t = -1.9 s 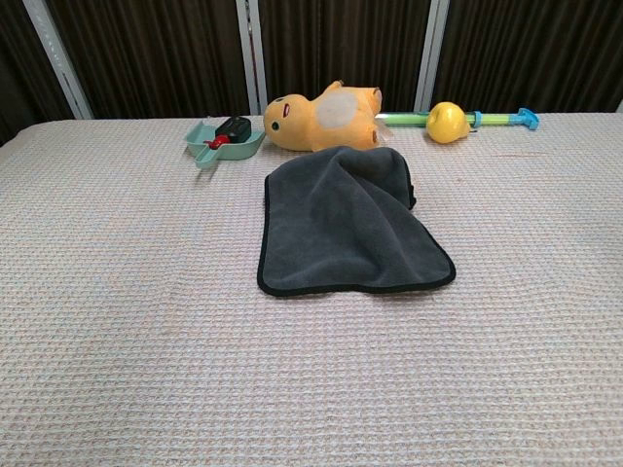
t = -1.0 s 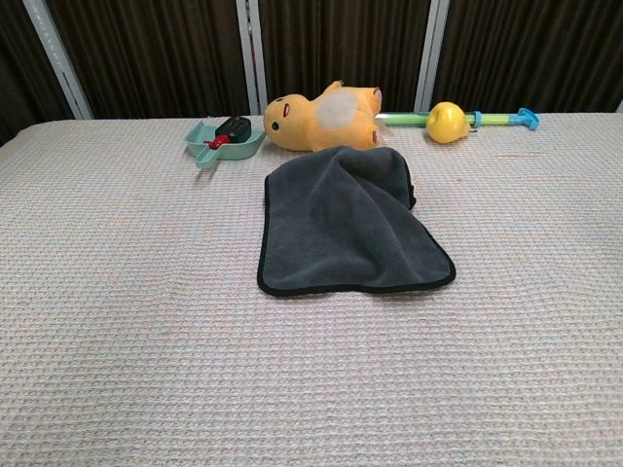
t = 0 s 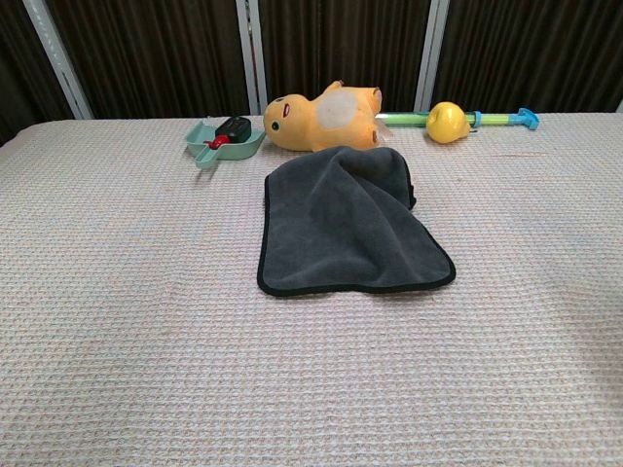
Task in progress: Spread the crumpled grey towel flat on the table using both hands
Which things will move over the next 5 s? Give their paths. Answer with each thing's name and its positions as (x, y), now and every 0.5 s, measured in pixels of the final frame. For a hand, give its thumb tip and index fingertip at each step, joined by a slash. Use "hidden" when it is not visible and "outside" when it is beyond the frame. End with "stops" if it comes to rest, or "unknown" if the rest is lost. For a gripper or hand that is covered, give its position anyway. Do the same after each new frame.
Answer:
grey towel with red underside: (346, 224) (346, 224) (346, 224) (346, 223) (340, 219) (338, 217) (342, 216) (346, 212) (352, 197) (358, 176) (351, 156)
right robot hand: outside (486, 302)/(462, 179) (424, 305)/(414, 201) (408, 293)/(406, 194) (407, 260)/(412, 159) (420, 234)/(424, 170) (433, 220)/(432, 196) (440, 200)/(434, 189) (425, 157)/(417, 144) (392, 103)/(386, 89) (352, 68)/(346, 54)

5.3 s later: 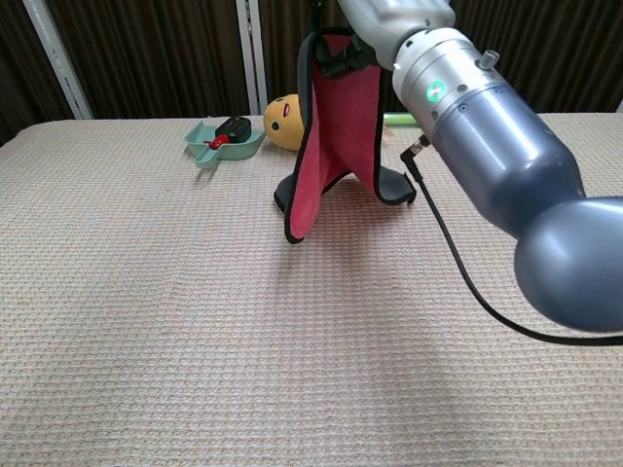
grey towel with red underside: (341, 139) (330, 136) (322, 139) (320, 140) (319, 139) (325, 145) (328, 148) (329, 147) (331, 147) (330, 132) (331, 110)
left robot hand: outside outside (128, 217)/(113, 115) (224, 238)/(206, 139) (273, 241)/(251, 143) (260, 204)/(245, 176) (258, 190)/(245, 181) (255, 182)/(245, 173) (242, 153)/(236, 142) (225, 88)/(218, 76) (229, 28)/(222, 21)
right robot hand: (320, 44)/(314, 30) (310, 45)/(304, 31) (306, 42)/(299, 28) (301, 45)/(294, 31) (301, 41)/(294, 27) (321, 40)/(314, 26) (336, 43)/(329, 30) (345, 42)/(338, 29) (360, 46)/(354, 34) (381, 41)/(376, 29) (394, 18)/(388, 12)

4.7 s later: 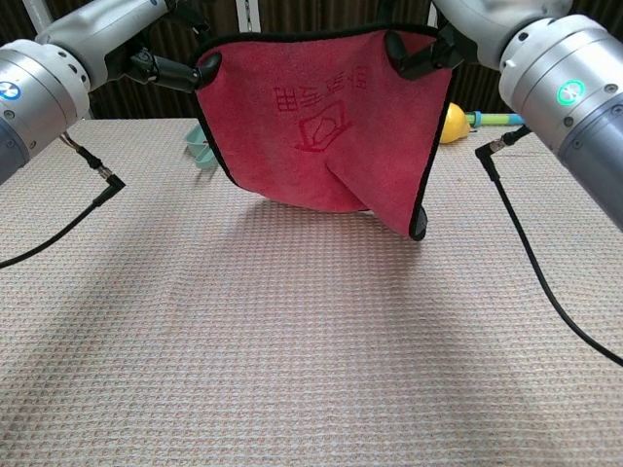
grey towel with red underside: (328, 121) (334, 104) (345, 93) (352, 63) (366, 110) (374, 156) (382, 180) (395, 201) (389, 242) (387, 269) (392, 276)
left robot hand: (218, 55)/(210, 43) (237, 9)/(230, 7) (272, 0)/(264, 0) (306, 0)/(297, 0) (298, 67)/(289, 60) (263, 119)/(256, 108) (247, 140)/(240, 132) (248, 169)/(240, 166) (246, 203)/(237, 204) (241, 220)/(243, 219) (235, 235)/(248, 207)
right robot hand: (390, 35)/(385, 23) (397, 6)/(391, 4) (395, 0)/(389, 0) outside (446, 64)/(439, 54) (460, 95)/(454, 85) (487, 134)/(479, 124) (509, 170)/(499, 161) (516, 200)/(504, 194) (520, 224)/(501, 217) (529, 246)/(485, 184)

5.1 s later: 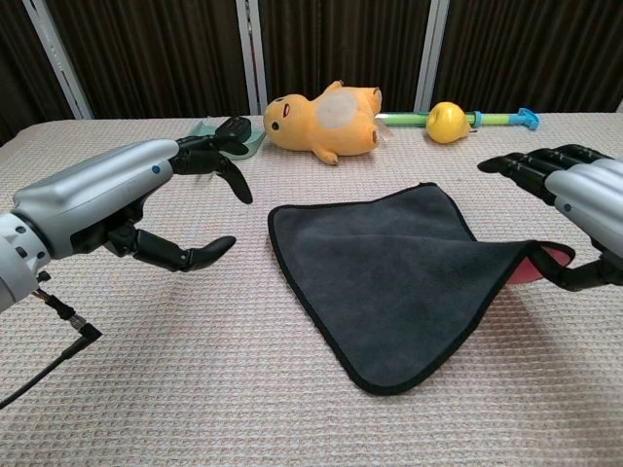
grey towel with red underside: (392, 277) (398, 284) (399, 285) (399, 285) (399, 285) (399, 285) (400, 288) (397, 299) (393, 306) stops
left robot hand: (234, 239)/(248, 201) (140, 248)/(160, 155) (43, 251)/(92, 165) (149, 308)/(223, 256) (270, 363)/(342, 323) (317, 385)/(379, 349) (328, 422)/(386, 385) (252, 455)/(326, 415) (220, 458)/(298, 419) (237, 413)/(319, 365) (246, 310)/(311, 267)
right robot hand: (532, 251)/(479, 166) (572, 275)/(525, 171) (617, 273)/(591, 164) (621, 259)/(617, 148) outside outside outside outside outside outside outside

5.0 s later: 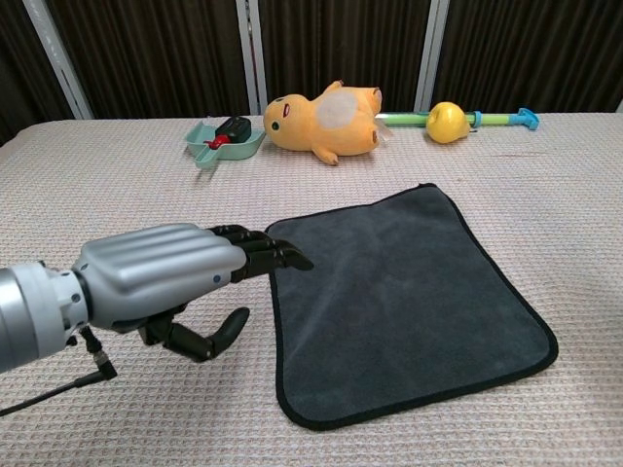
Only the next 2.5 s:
left robot hand: (246, 310)/(311, 267) (233, 271)/(280, 242) (248, 271)/(287, 245) (248, 276)/(287, 252) (230, 270)/(271, 242) (252, 271)/(285, 196)

